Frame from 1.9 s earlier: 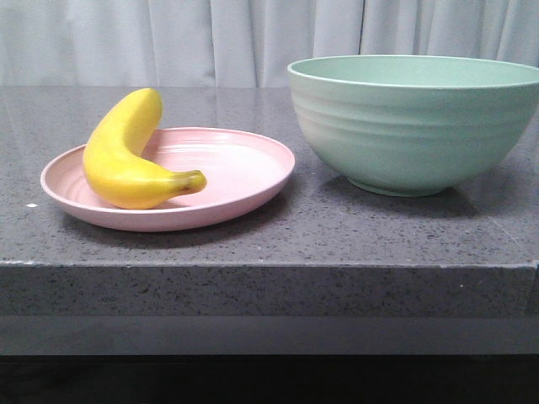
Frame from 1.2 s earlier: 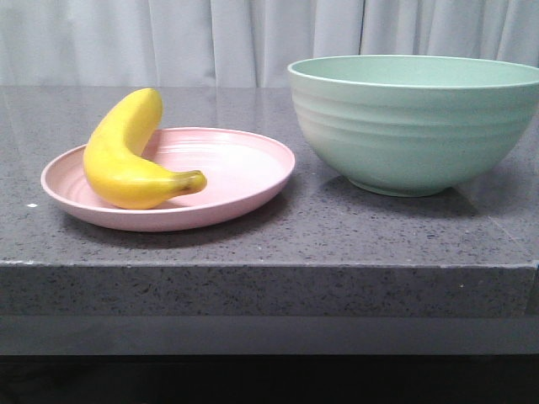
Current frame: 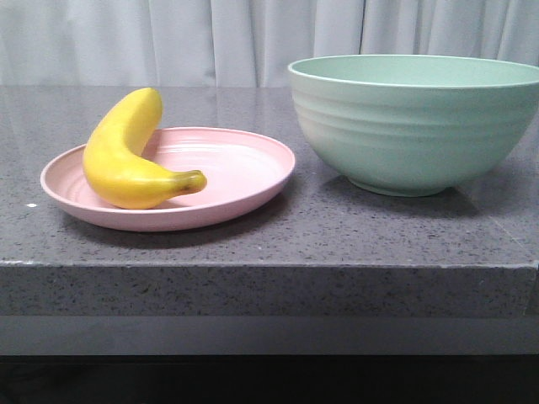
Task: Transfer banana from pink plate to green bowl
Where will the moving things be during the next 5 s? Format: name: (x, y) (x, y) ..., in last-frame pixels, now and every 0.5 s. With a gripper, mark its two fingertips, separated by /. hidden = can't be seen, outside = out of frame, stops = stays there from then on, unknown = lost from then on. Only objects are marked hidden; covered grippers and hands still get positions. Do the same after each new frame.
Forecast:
robot's left gripper: outside outside (16, 121)/(82, 104) (70, 173)/(130, 159) (85, 162)/(128, 152) (97, 151)/(127, 144) (115, 25)/(142, 15) outside outside outside outside

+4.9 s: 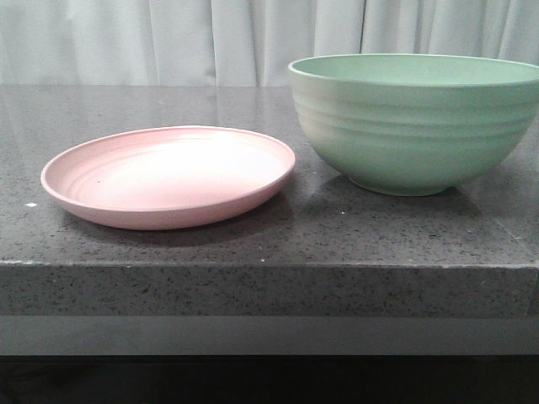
yellow banana: hidden (382, 19) (386, 90) (381, 100) stops
robot's right gripper: outside outside (381, 2)/(409, 14) outside/(407, 2) outside outside outside outside stops

